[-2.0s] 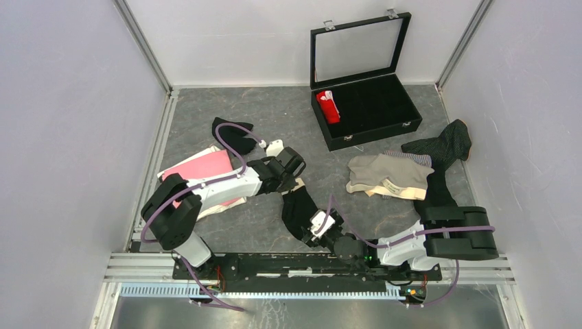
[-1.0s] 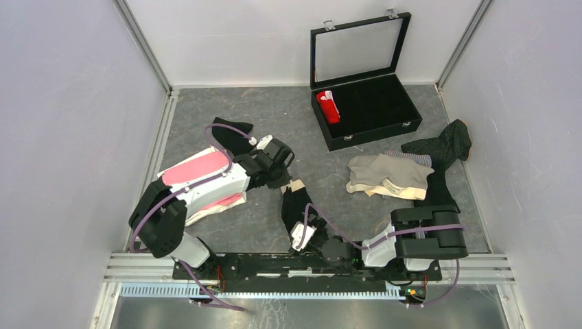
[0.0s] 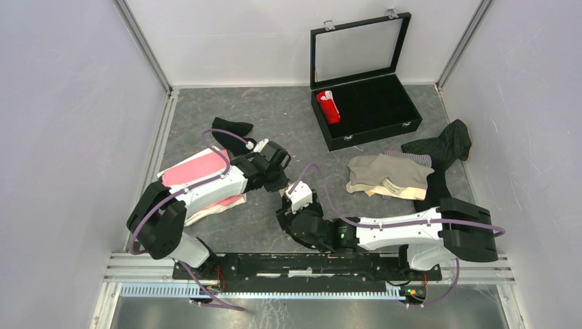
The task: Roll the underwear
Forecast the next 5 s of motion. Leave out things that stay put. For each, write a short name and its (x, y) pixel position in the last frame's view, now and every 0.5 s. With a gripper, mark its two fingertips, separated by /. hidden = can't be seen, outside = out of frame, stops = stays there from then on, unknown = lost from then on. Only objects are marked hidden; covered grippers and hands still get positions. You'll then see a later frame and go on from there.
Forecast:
robot's left gripper: (287, 185)/(287, 185) (287, 184)/(287, 184) (288, 184)/(288, 184) (288, 184)/(288, 184) (285, 185)/(285, 185) (286, 187)/(286, 187) (290, 186)/(290, 186) (294, 185)/(294, 185) (299, 183)/(299, 183) (303, 184)/(306, 182) (300, 184)/(311, 178)
robot's right gripper: (280, 214)/(301, 202) (279, 218)/(297, 205) (286, 214)/(295, 208) (290, 210)/(290, 210) (295, 211)/(295, 211) (301, 210)/(301, 210) stops

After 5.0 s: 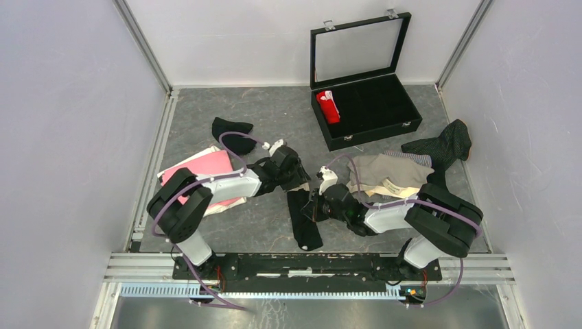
robot's left gripper: (299, 184)/(310, 179) (296, 182)/(296, 182) (299, 185)/(299, 185) (301, 185)/(301, 185) (304, 185)/(304, 185) stops
robot's right gripper: (302, 210)/(302, 210) (302, 211)/(302, 211) (302, 211)/(302, 211) (303, 211)/(303, 211) (307, 216)/(310, 215) (312, 224)/(317, 221) (311, 210)/(316, 206) (302, 217)/(302, 217) (302, 223)/(302, 223) (318, 184)/(322, 182) (322, 187)/(327, 185)

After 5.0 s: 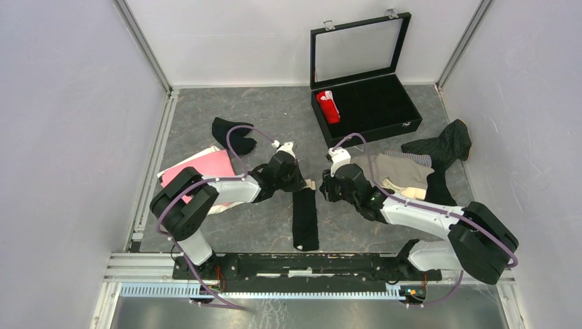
black underwear with beige waistband: (306, 216) (306, 216) (306, 216) (306, 216) (306, 216) (301, 213) (293, 206) (292, 201) (294, 199) stops
robot's left gripper: (305, 183)/(305, 183) (302, 177)/(302, 177) (294, 206)/(294, 206) (291, 203)/(291, 203) (290, 202)/(290, 202) (283, 201)/(283, 201) (278, 201)/(278, 201) (283, 204)/(283, 204) (299, 213)/(299, 213) (303, 218)/(303, 218) (287, 216)/(287, 216)
robot's right gripper: (321, 187)/(326, 185) (323, 188)/(324, 187) (291, 181)/(291, 181) (297, 187)/(297, 187) (294, 188)/(294, 188) (307, 206)/(307, 206) (298, 194)/(298, 194) (288, 170)/(288, 170) (278, 159)/(278, 159) (286, 162)/(286, 162) (303, 167)/(303, 167)

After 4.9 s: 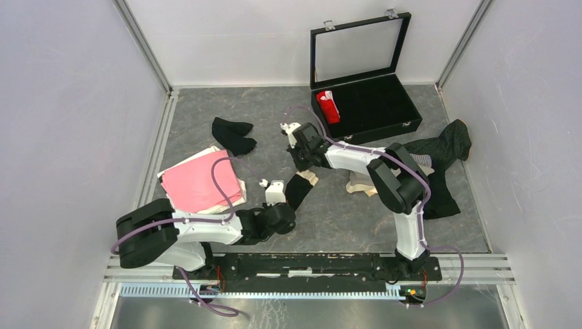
black underwear with beige waistband: (295, 197) (301, 191) (305, 188) (304, 188) (303, 188) (303, 187) (303, 186) (301, 180) (299, 177) (299, 177) (301, 183)
robot's left gripper: (290, 218)/(290, 218) (279, 197)/(279, 197) (287, 178)/(287, 178) (279, 177)/(279, 177) (302, 180)/(302, 180) (307, 183)/(307, 183) (304, 180)/(304, 180) (300, 171)/(300, 171) (299, 159)/(299, 159) (283, 182)/(283, 182) (282, 182)/(282, 182)
robot's right gripper: (299, 165)/(299, 165) (317, 181)/(317, 181) (320, 202)/(320, 202) (327, 198)/(330, 197) (314, 207)/(314, 207) (307, 207)/(307, 207) (305, 211)/(305, 211) (306, 218)/(306, 218) (314, 188)/(319, 184) (305, 179)/(316, 173) (304, 181)/(313, 176)

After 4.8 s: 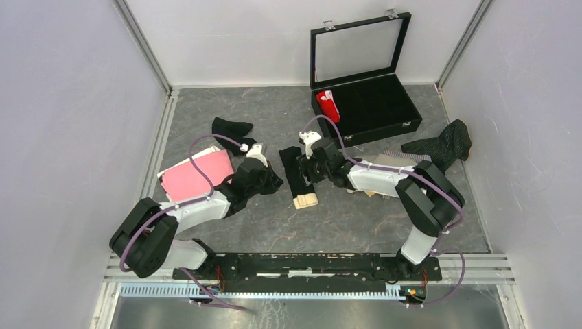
black underwear with beige waistband: (299, 177) (302, 190) (306, 202) (306, 202) (306, 202) (306, 202) (306, 201) (307, 200) stops
robot's left gripper: (282, 181)/(282, 181) (283, 182)/(283, 182) (283, 187)/(284, 187) (289, 209)/(302, 210) (290, 213)/(306, 212) (294, 213)/(306, 212) (297, 212)/(304, 211) (298, 211)/(303, 210) (299, 209)/(304, 208) stops
robot's right gripper: (302, 176)/(311, 171) (305, 187)/(313, 183) (310, 201)/(322, 195) (321, 194)/(335, 188) (324, 206)/(338, 198) (325, 206)/(339, 198) (323, 199)/(337, 191) (320, 191)/(335, 173) (318, 225)/(316, 206) (324, 229)/(318, 214) (320, 227)/(313, 214)

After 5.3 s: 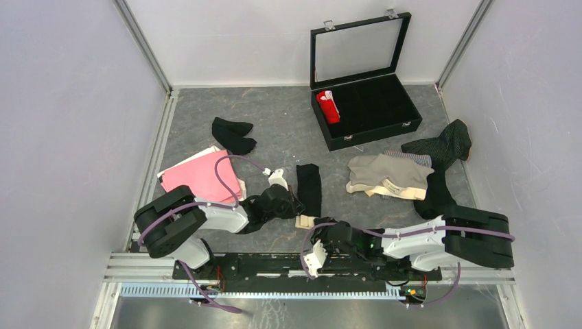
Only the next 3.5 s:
black underwear with beige waistband: (308, 196) (307, 199) (304, 205) (302, 210) stops
robot's left gripper: (303, 208)/(303, 208) (299, 209)/(299, 209) (277, 212)/(280, 212) (288, 209)/(288, 209) (298, 218)/(298, 218) stops
robot's right gripper: (316, 227)/(313, 221) (313, 228)/(313, 228) (309, 234)/(309, 234) (305, 238)/(305, 238) (305, 240)/(305, 240) (306, 239)/(306, 239) (304, 233)/(304, 233) (307, 229)/(307, 229)

